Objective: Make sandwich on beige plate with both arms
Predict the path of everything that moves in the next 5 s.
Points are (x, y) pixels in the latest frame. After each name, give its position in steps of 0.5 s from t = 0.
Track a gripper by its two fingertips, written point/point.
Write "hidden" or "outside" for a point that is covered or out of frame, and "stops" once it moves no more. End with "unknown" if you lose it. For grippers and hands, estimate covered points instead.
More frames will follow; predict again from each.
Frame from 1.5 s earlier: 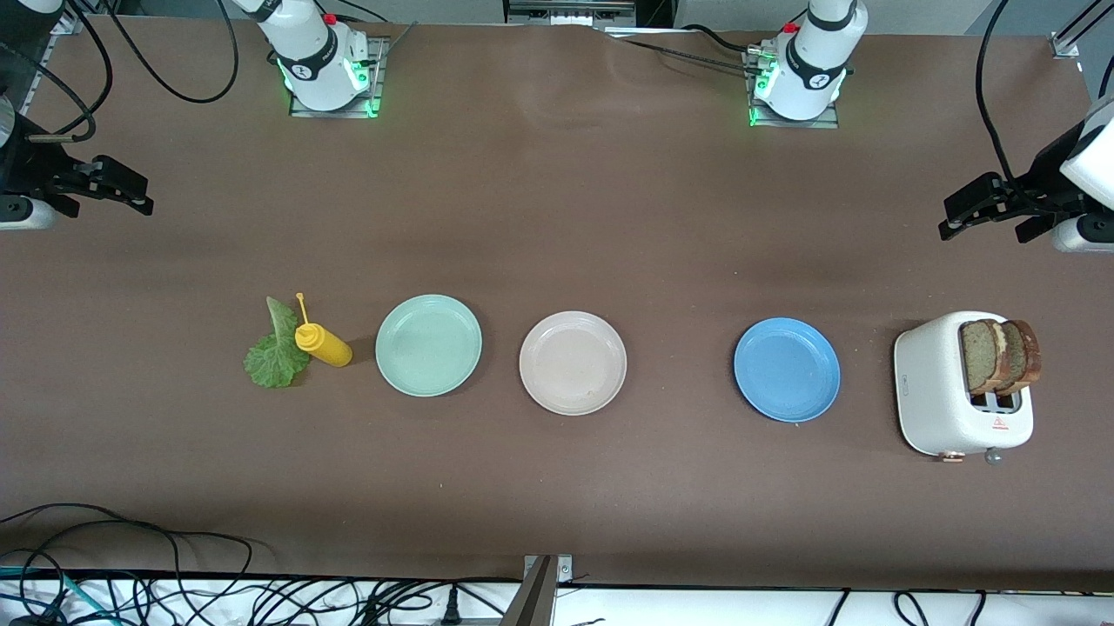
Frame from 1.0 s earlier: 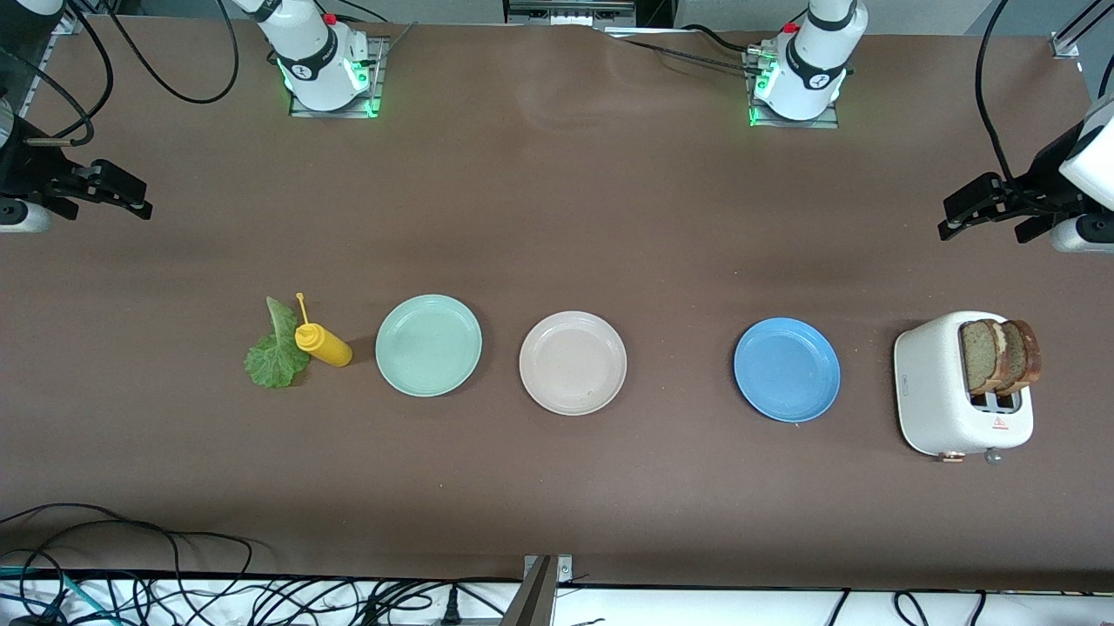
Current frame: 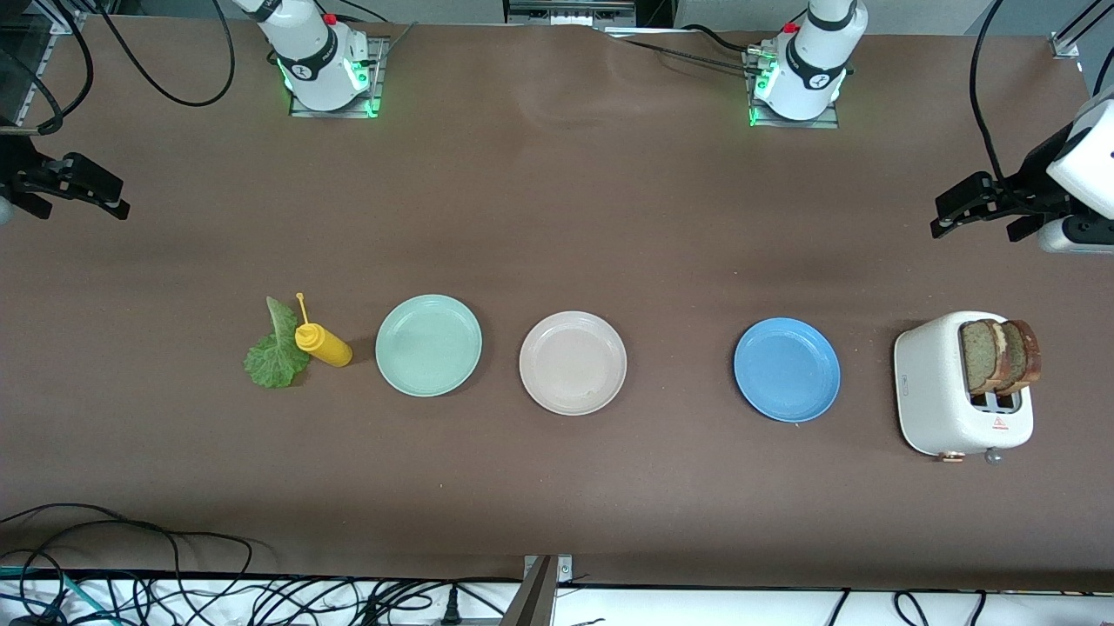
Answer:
robot's left gripper: (936, 231)/(1006, 234) (933, 230)/(1003, 233) (933, 230)/(1004, 233) (933, 230)/(1004, 233) (933, 230)/(1004, 233) (934, 230)/(1005, 233) (934, 230)/(1005, 233) (938, 230)/(1009, 233) (934, 228)/(1005, 231) (927, 231)/(997, 234) (921, 275)/(989, 275)

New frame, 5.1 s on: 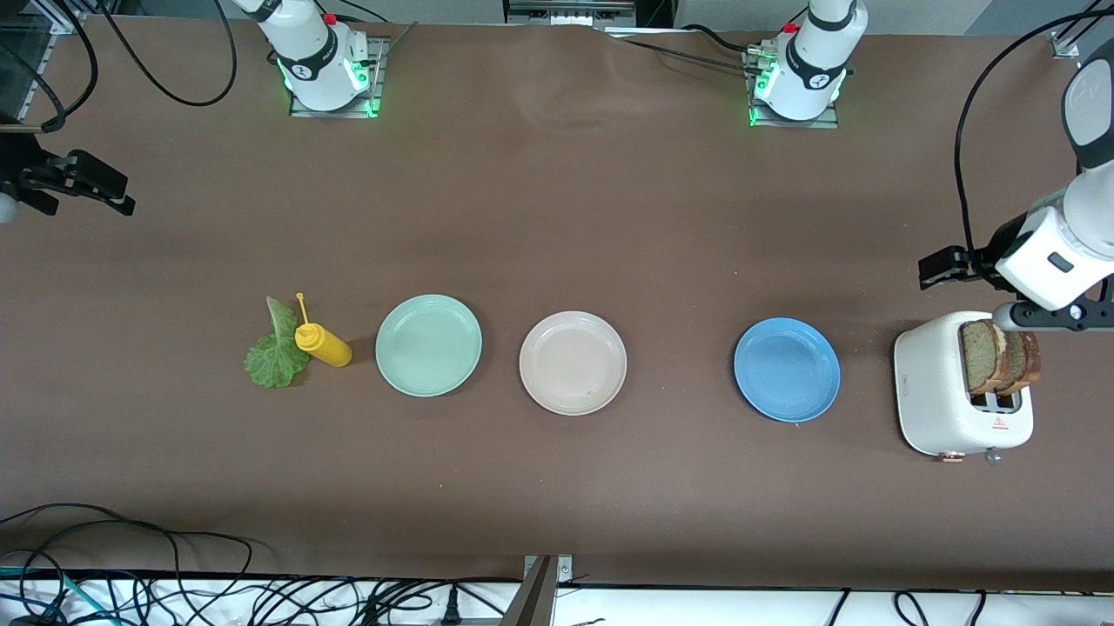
robot's left gripper: (924, 283)/(992, 283) (944, 321)/(1008, 317) (957, 360)/(1019, 359) (964, 368)/(1024, 372) (962, 370)/(1019, 374) (959, 373)/(1016, 377) (944, 371)/(995, 376) (975, 368)/(1003, 372) (987, 368)/(996, 369) (977, 367)/(986, 368) (999, 361)/(1006, 362)

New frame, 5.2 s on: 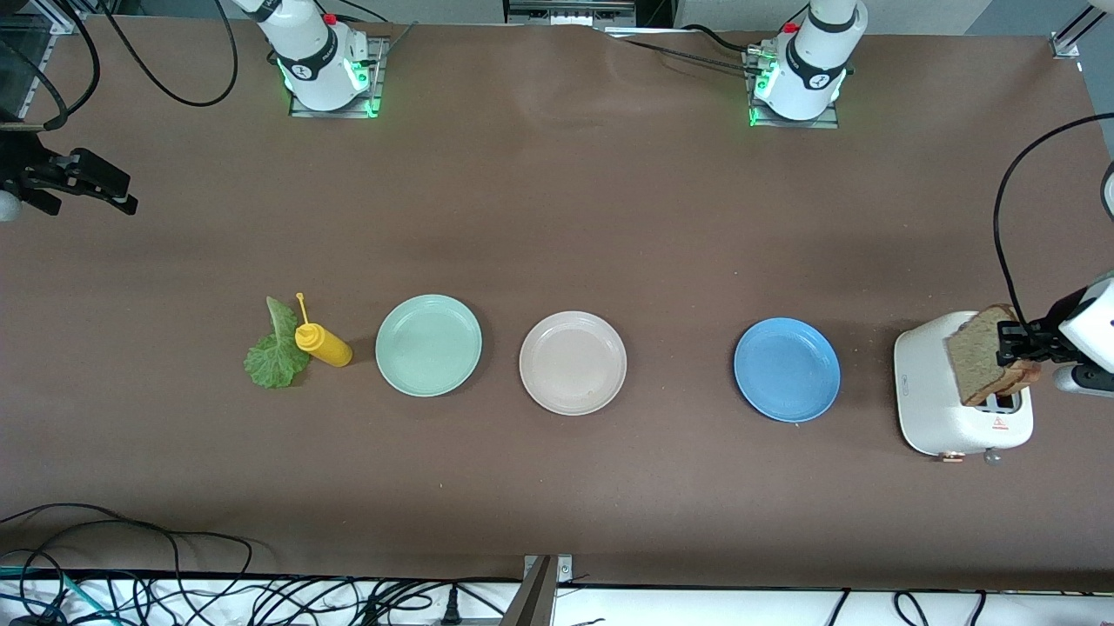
light brown bread slice: (983, 355) (916, 348) (812, 335) (697, 324) (641, 334) (602, 350) (568, 364) (571, 366) stops
robot's left gripper: (999, 358)/(1007, 359) (943, 352)/(950, 352) (824, 341)/(828, 341) (707, 332)/(710, 332) (617, 347)/(620, 346) (585, 367)/(589, 365) (583, 372)/(586, 371) (588, 381)/(603, 377) (602, 395)/(628, 386) (635, 409)/(662, 401) (710, 392)/(746, 389)
robot's right gripper: (60, 208)/(130, 208) (60, 208)/(131, 208) (60, 208)/(131, 208) (63, 206)/(134, 206) (66, 201)/(137, 199) (68, 200)/(139, 199) (67, 200)/(138, 199) (67, 200)/(138, 199) (67, 200)/(138, 199) (77, 208)/(146, 207) (108, 241)/(173, 240)

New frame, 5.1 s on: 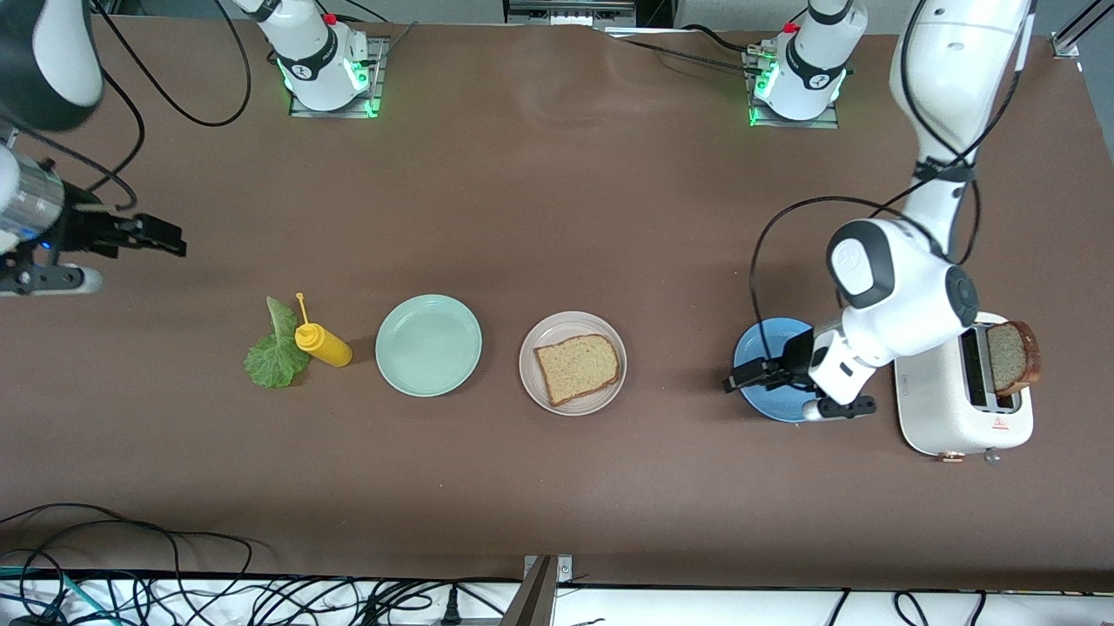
green lettuce leaf: (278, 348) (278, 348) (278, 348) (277, 348) (271, 351) (250, 350) (239, 333) (197, 310) (181, 309) (235, 316) (288, 323)
robot's left gripper: (725, 387)/(763, 385) (778, 368)/(822, 370) (818, 356)/(868, 361) (850, 357)/(905, 356) (896, 359)/(957, 355) (928, 355)/(991, 351) (984, 349)/(1052, 351) (987, 347)/(1053, 355) (992, 343)/(1051, 354) (1002, 352)/(1014, 355) (1004, 353)/(1012, 354)
robot's right gripper: (119, 252)/(181, 251) (184, 314)/(237, 314) (233, 318)/(278, 318) (252, 320)/(287, 320) (266, 324)/(269, 324) (241, 320)/(243, 320) (229, 300)/(232, 300) (193, 266)/(195, 266) (166, 263)/(168, 264) (327, 246)/(330, 248) (491, 323)/(493, 325)

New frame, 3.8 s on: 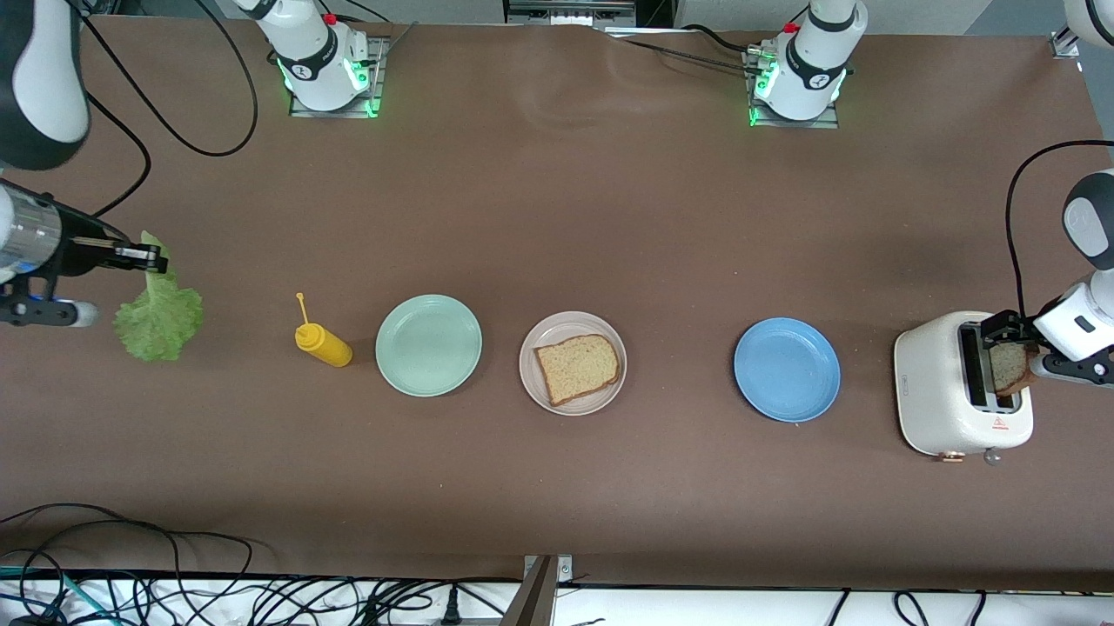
green lettuce leaf: (158, 306) (212, 313) (265, 320) (319, 327) (372, 334) (426, 340) (479, 347) (533, 354) (564, 358) stops
robot's left gripper: (988, 344)/(1050, 355) (994, 349)/(1028, 355) (1004, 353)/(1012, 354) (1005, 353)/(1011, 354) (1005, 353)/(1011, 354) (1005, 353)/(1010, 354) (1005, 353)/(1011, 354) (1005, 353)/(1011, 354) (1005, 353)/(1010, 354) (1005, 353)/(1010, 354) (1028, 358)/(1034, 358)
robot's right gripper: (158, 265)/(161, 265) (226, 253)/(228, 255) (438, 289)/(440, 291) (535, 342)/(535, 344) (577, 345)/(577, 347) (588, 344)/(589, 352) (573, 324)/(583, 363) (504, 309)/(528, 352) (395, 283)/(442, 313) (263, 262)/(320, 263) (185, 277)/(233, 252)

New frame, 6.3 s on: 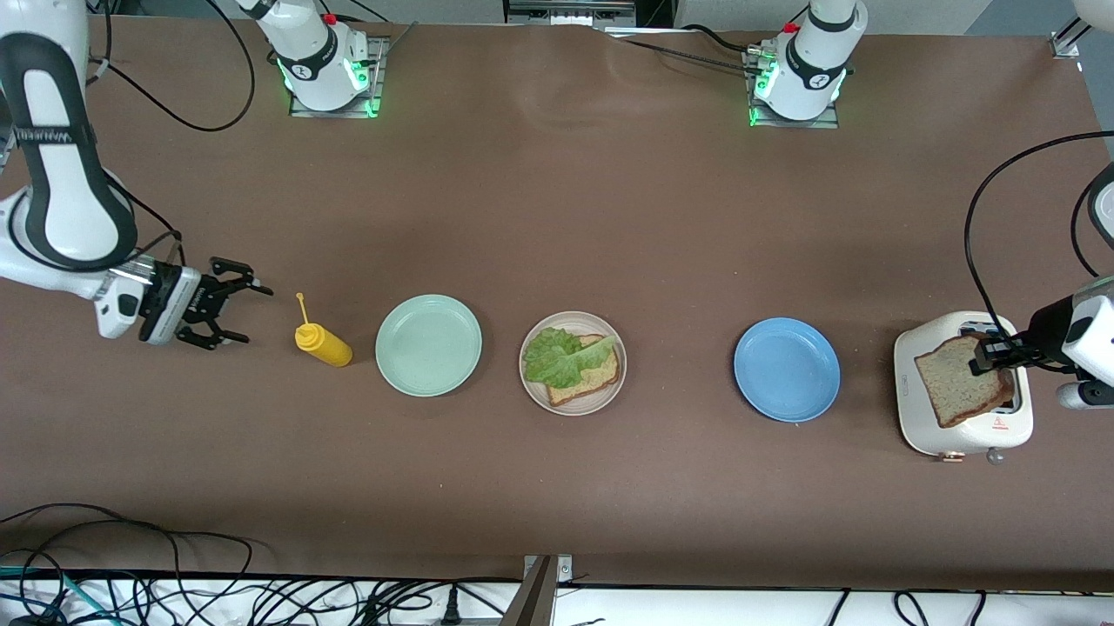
dark-crusted bread slice: (963, 381) (942, 381) (922, 380) (904, 379) (893, 378) (878, 375) (870, 372) stops
yellow mustard bottle: (322, 343) (322, 343) (323, 342) (325, 341) (321, 348) (318, 352) (339, 353) (395, 351) (405, 348) (437, 353) (454, 353)
robot's left gripper: (972, 368)/(977, 368) (951, 371)/(956, 370) (927, 370)/(932, 370) (911, 370)/(915, 370) (905, 368)/(909, 368) (883, 363)/(887, 363) stops
robot's right gripper: (248, 338)/(270, 295) (284, 356)/(304, 313) (309, 361)/(328, 318) (327, 356)/(338, 332) (326, 359)/(332, 346) (322, 357)/(323, 355) (339, 357)/(340, 355) (372, 351)/(373, 349) (407, 351)/(408, 349) (433, 358)/(433, 357) (450, 358)/(450, 356)

